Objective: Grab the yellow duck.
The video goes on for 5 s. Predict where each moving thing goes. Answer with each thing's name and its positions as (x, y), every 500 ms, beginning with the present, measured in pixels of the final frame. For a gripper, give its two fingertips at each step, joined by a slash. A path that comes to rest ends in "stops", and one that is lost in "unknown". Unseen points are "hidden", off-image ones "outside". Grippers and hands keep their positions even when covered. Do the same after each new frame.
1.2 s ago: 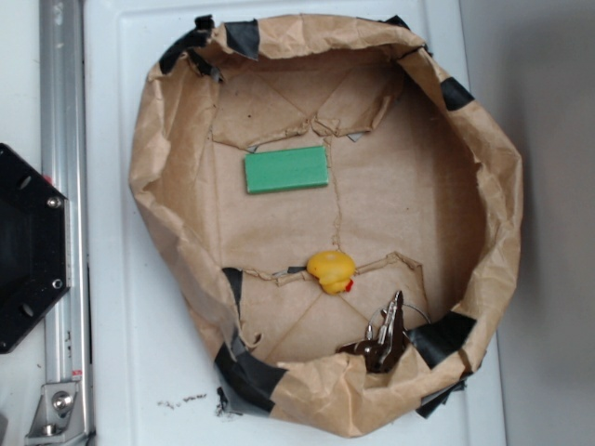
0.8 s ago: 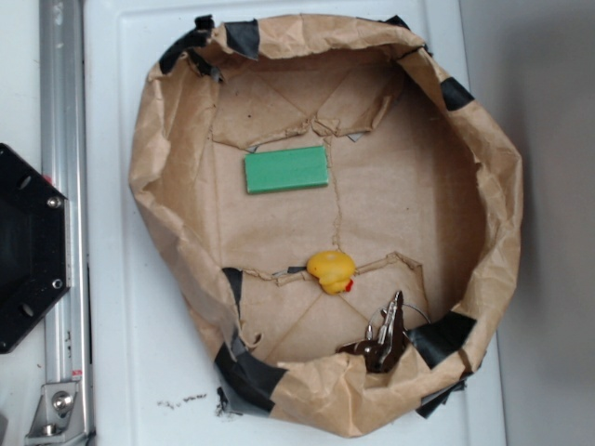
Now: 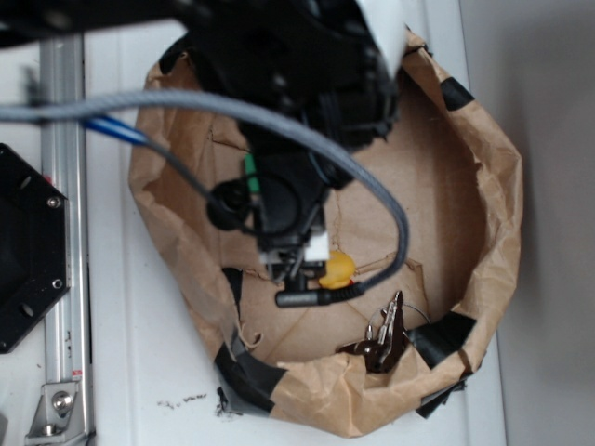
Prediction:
yellow rubber duck: (331, 271) (331, 271) (331, 271) (331, 271) (331, 271) (330, 282) hidden hidden hidden hidden (324, 156)
black robot gripper: (265, 149)/(344, 162) (273, 165)/(348, 177) (273, 165)/(348, 177) (282, 175)/(355, 186) (293, 203)/(364, 216) (302, 241)/(368, 259) (305, 265)/(353, 281) (317, 265)/(357, 277) (324, 238)/(365, 248) (314, 182)/(356, 189) (309, 149)/(351, 154)

